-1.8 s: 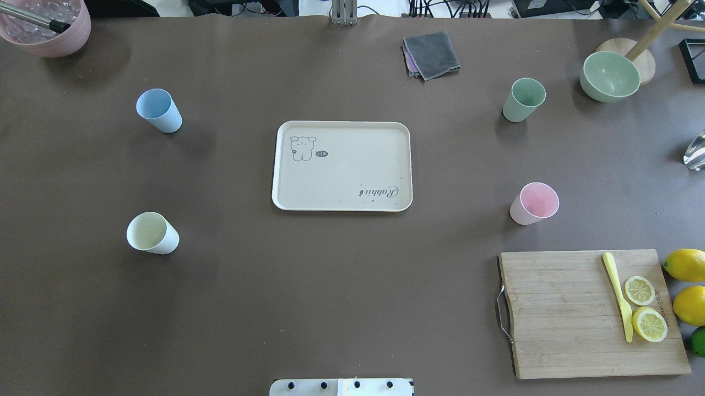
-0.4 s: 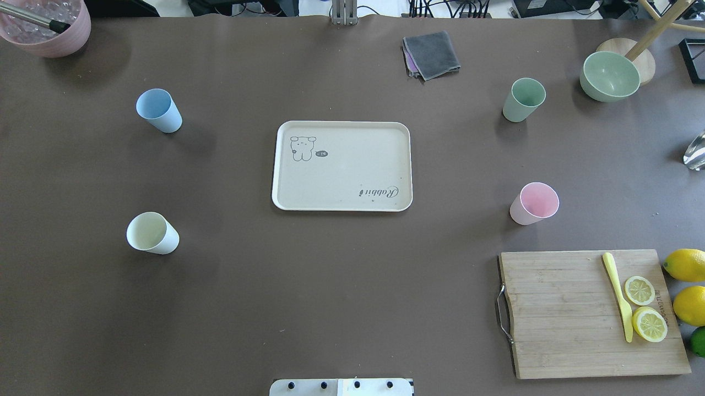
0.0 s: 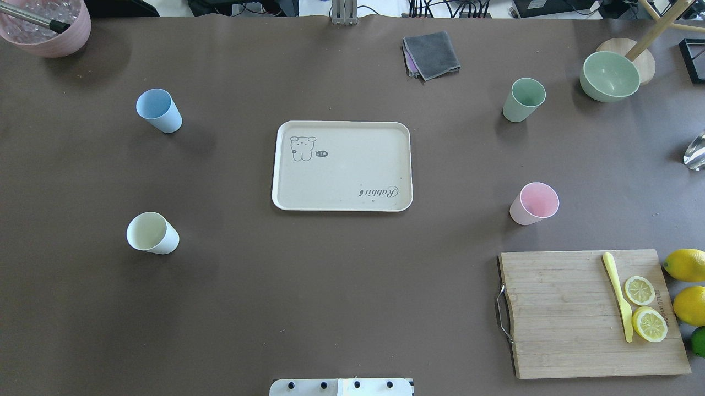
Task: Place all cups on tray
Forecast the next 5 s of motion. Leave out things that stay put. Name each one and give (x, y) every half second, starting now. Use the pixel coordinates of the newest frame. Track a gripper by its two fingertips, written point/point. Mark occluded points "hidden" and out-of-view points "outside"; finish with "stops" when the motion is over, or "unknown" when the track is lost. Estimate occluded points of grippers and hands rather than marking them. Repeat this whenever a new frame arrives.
pink cup: (534, 204) (534, 204) (534, 204) (534, 204) (534, 204) (534, 204) (527, 200) (474, 172) (422, 166) (392, 165) (382, 170)
cream cup: (152, 233) (152, 233) (152, 233) (152, 233) (152, 233) (152, 233) (152, 233) (152, 233) (152, 233) (164, 227) (188, 216)
robot's left gripper: outside outside outside outside outside/(9, 160) outside/(34, 163) (26, 181)/(70, 176) (73, 208)/(116, 206) (102, 223)/(140, 222) (126, 229)/(144, 229) (162, 226)/(163, 226)
robot's right gripper: outside outside (671, 159)/(698, 152) (569, 180)/(601, 178) (538, 195)/(567, 192) (539, 197)/(559, 195) (542, 199)/(543, 199) (475, 162)/(476, 162) (416, 163)/(417, 163) (399, 168)/(400, 168) (388, 155)/(408, 155)

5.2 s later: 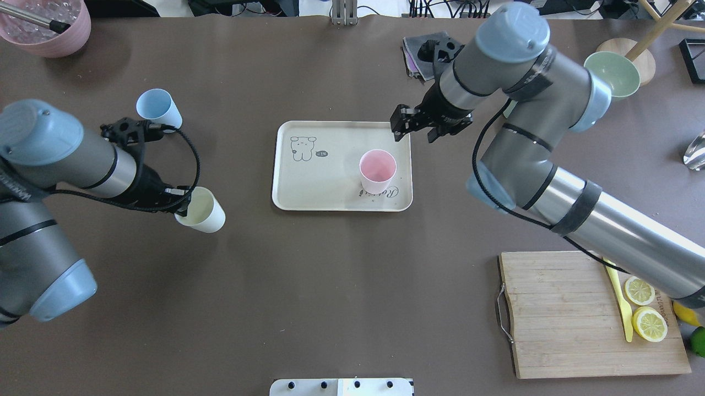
cream cup: (199, 210) (250, 176) (297, 151) stops
green cup: (524, 99) (524, 99) (524, 99) (524, 99) (524, 99) (524, 100) (520, 105) (485, 106) (450, 106) (422, 117) (396, 130)
blue cup: (159, 110) (159, 110) (159, 110) (159, 110) (159, 110) (159, 110) (159, 110) (159, 110) (159, 110) (180, 107) (206, 103)
robot's left gripper: (196, 201)/(197, 201) (267, 160)/(268, 160) (278, 154)/(294, 151) (271, 154)/(311, 146) (269, 154)/(309, 145) (236, 144)/(276, 138) (137, 96)/(177, 100) (106, 83)/(145, 87) (116, 94)/(152, 97) (125, 104)/(155, 106) (165, 96)/(172, 97)
robot's right gripper: (412, 126)/(445, 128) (507, 90)/(542, 90) (541, 94)/(575, 93) (537, 96)/(571, 100) (531, 96)/(561, 102) (530, 107)/(548, 110) (532, 108)/(534, 109) (498, 94)/(500, 95) (452, 113)/(453, 113) (424, 114)/(425, 115) (405, 130)/(407, 131)

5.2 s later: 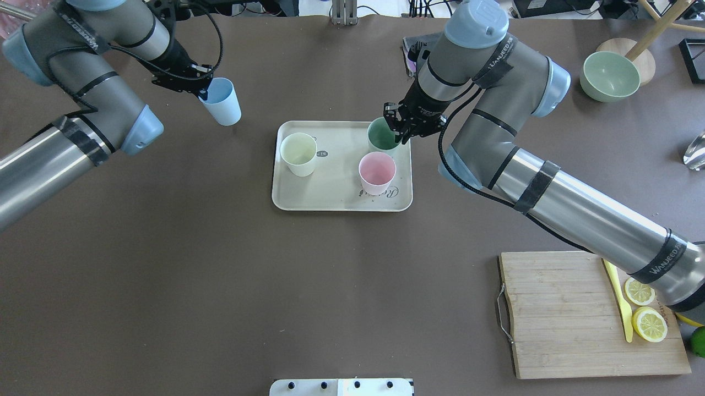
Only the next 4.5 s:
blue cup: (219, 101) (267, 109) (299, 125) (310, 129) stops
robot's left gripper: (204, 97)/(205, 97) (267, 111)/(268, 111) (286, 129)/(294, 128) (208, 105)/(244, 101) (138, 98)/(175, 97) (23, 94)/(63, 103) outside outside stops
robot's right gripper: (398, 139)/(401, 140) (383, 133)/(413, 139) (381, 128)/(419, 136) (399, 109)/(438, 118) (463, 88)/(500, 97) (566, 80)/(602, 83) (664, 112)/(699, 108) (691, 130)/outside (695, 130)/outside (688, 129)/outside

